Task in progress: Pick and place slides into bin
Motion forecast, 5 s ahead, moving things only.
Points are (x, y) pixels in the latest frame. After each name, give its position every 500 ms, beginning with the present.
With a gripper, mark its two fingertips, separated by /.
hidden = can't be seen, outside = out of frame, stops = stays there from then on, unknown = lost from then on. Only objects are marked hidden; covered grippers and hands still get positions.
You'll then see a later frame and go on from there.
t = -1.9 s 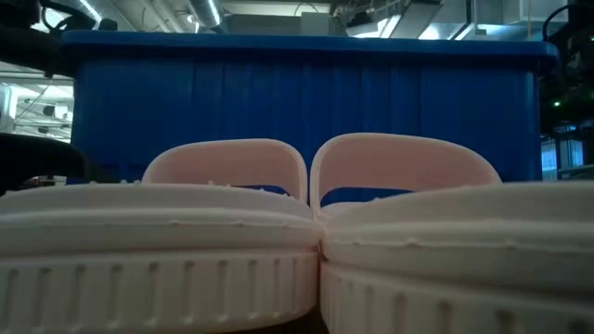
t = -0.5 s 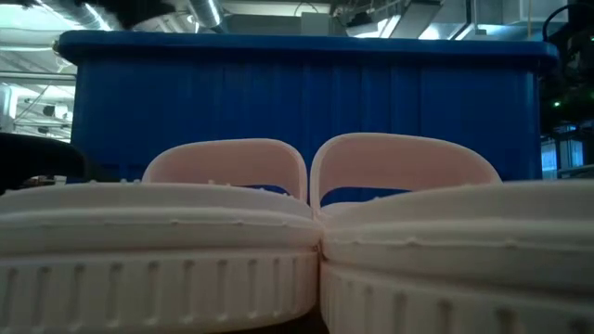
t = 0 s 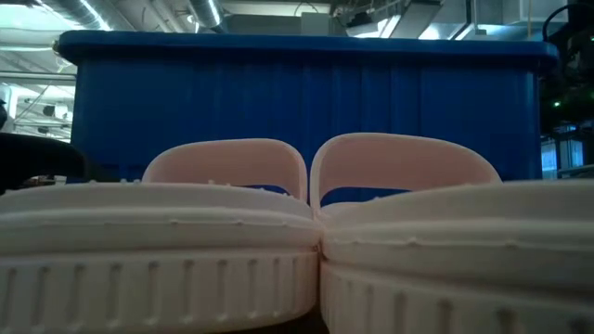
black slide sandal: (30, 180) (30, 180) (30, 180) (30, 180) (30, 180) (30, 180) (30, 180) (30, 180) (36, 179) (44, 178) (46, 177)

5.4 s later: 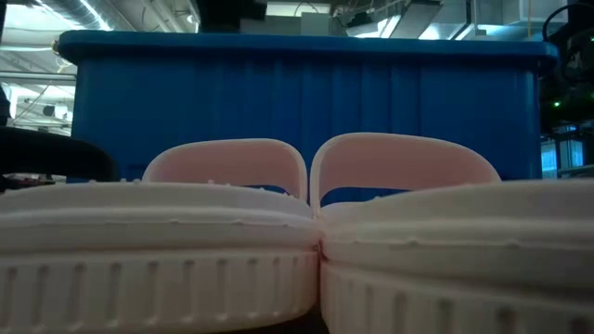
black slide sandal: (223, 17) (232, 45) hidden hidden hidden hidden hidden hidden hidden hidden hidden
left gripper: (221, 13)/(239, 13) (221, 38)/(239, 37) outside outside outside outside outside outside outside (190, 60)/(232, 56) outside

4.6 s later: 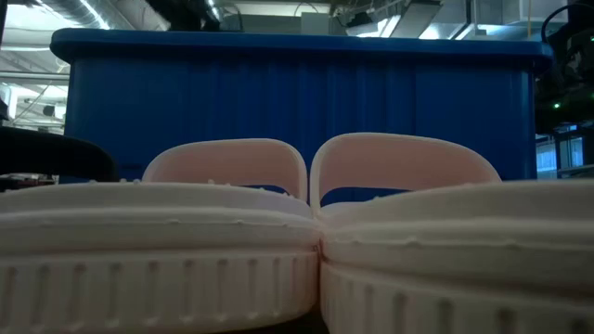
black slide sandal: (46, 177) (46, 177) (46, 177) (46, 177) (47, 177) (48, 178) (48, 178) (86, 110) (124, 43) (170, 6) (230, 16)
left gripper: (190, 60)/(232, 56) outside outside outside outside outside (14, 160)/(35, 153) outside outside outside outside

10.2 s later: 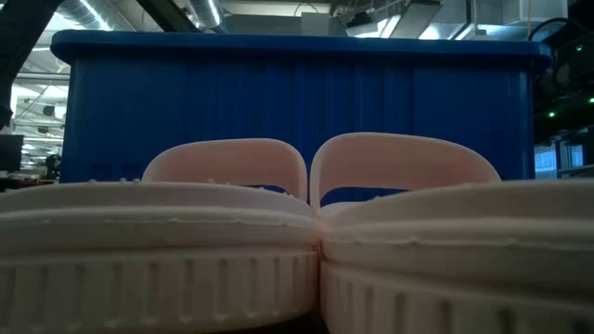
left gripper: outside outside outside outside outside outside outside (231, 37)/(263, 29) (238, 15)/(251, 6) outside outside

